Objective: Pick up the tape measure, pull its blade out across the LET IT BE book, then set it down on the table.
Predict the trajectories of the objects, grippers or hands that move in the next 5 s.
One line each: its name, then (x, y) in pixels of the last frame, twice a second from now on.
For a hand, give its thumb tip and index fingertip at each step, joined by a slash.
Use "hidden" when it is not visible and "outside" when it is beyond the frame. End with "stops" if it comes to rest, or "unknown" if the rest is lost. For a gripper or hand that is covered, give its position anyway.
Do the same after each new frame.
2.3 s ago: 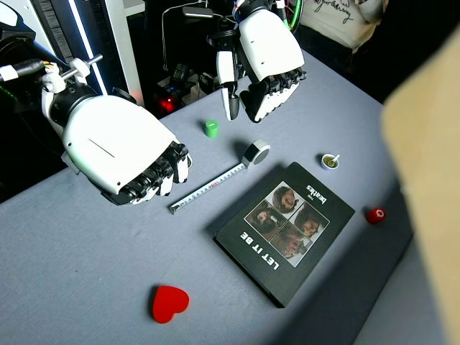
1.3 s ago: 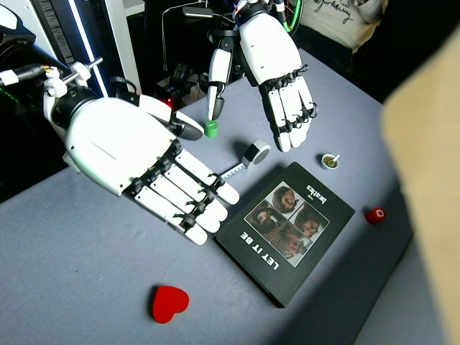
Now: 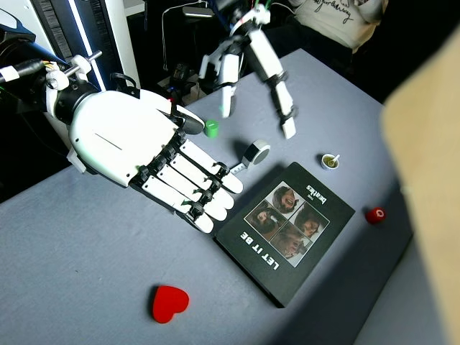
left robot hand: (202, 128)/(241, 190) (203, 126)/(242, 187) (204, 124)/(243, 185) (205, 122)/(245, 182) (205, 121)/(246, 181) (205, 121)/(246, 181) (205, 121)/(246, 180) stops
right robot hand: (226, 116)/(290, 137) (231, 124)/(287, 149) (236, 131)/(284, 160) (240, 132)/(284, 162) (243, 133)/(286, 162) (241, 135)/(282, 164) (245, 139)/(284, 167) (240, 138)/(278, 167) (240, 141)/(276, 170) (240, 143)/(275, 172) (244, 145)/(275, 172)

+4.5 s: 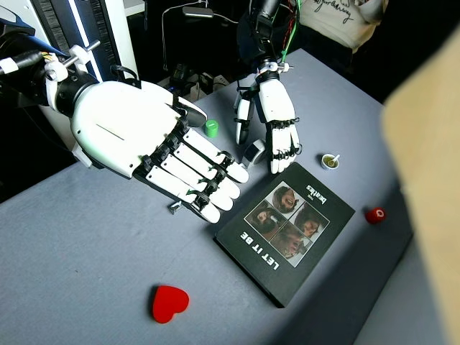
silver and black tape measure: (254, 152) (255, 152) (255, 149) (255, 147) (282, 146) (308, 146) (331, 147) (335, 146) (338, 146) (340, 146) (342, 145)
left robot hand: (206, 119)/(247, 179) (206, 118)/(247, 177) (206, 116)/(248, 173) (207, 114)/(249, 169) (230, 136)/(264, 178) (251, 161)/(278, 189) (268, 196)/(285, 206) (279, 197)/(296, 207) (290, 199)/(307, 208) (295, 201)/(312, 210) (292, 204)/(307, 214)
right robot hand: (240, 143)/(275, 172) (244, 145)/(275, 172) (247, 144)/(270, 166) (249, 142)/(264, 158) (275, 142)/(290, 159) (300, 141)/(316, 159) (323, 142)/(341, 159) (325, 142)/(345, 159) (327, 142)/(348, 159) stops

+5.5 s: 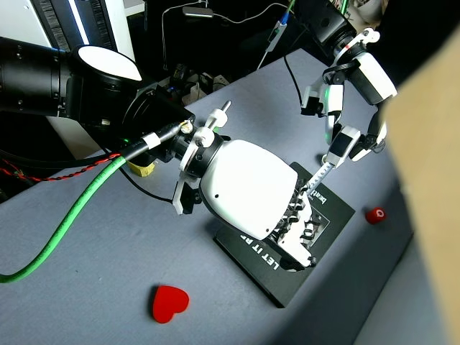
left robot hand: (289, 208)/(303, 218) (289, 208)/(302, 218) (290, 208)/(302, 217) (291, 207)/(302, 216) (292, 203)/(300, 213) (289, 203)/(296, 213) (281, 207)/(289, 218) (271, 213)/(280, 225) (254, 224)/(264, 238) (267, 217)/(281, 234) (281, 204)/(297, 224)

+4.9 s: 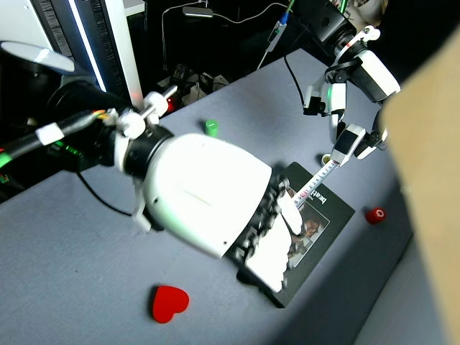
left robot hand: (277, 211)/(294, 231) (287, 197)/(304, 213) (291, 198)/(310, 213) (289, 200)/(307, 215) (285, 203)/(301, 218) (287, 202)/(302, 217) (289, 201)/(306, 215) (292, 201)/(309, 214) (294, 202)/(312, 215) stops

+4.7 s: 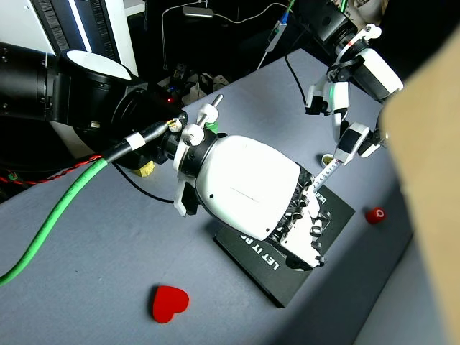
left robot hand: (296, 203)/(313, 218) (296, 203)/(311, 216) (296, 203)/(309, 216) (293, 203)/(306, 217) (291, 203)/(304, 217) (278, 211)/(289, 225) (263, 224)/(275, 239) (253, 234)/(265, 250) (235, 253)/(247, 269) (221, 271)/(233, 287) (215, 281)/(226, 296)

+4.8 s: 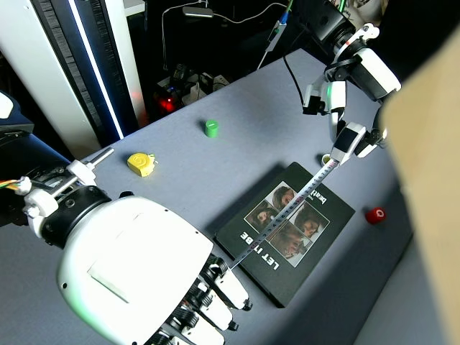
silver and black tape measure: (348, 142) (348, 142) (349, 142) (351, 142) (358, 146) (365, 149) (367, 151) (361, 152) (353, 154) (351, 153) (349, 155)
left robot hand: (215, 281)/(226, 296) (215, 281)/(226, 297) (220, 255)/(243, 286) (232, 187)/(285, 257) (221, 114)/(288, 169) (211, 91)/(279, 144) (207, 97)/(273, 148) (206, 102)/(270, 152) stops
right robot hand: (333, 140)/(358, 156) (334, 140)/(358, 156) (335, 140)/(359, 156) (338, 140)/(361, 155) (345, 143)/(367, 159) (354, 145)/(374, 161) (355, 147)/(374, 162) (350, 148)/(368, 163) (344, 149)/(361, 164) (342, 149)/(359, 163) (339, 151)/(357, 165)

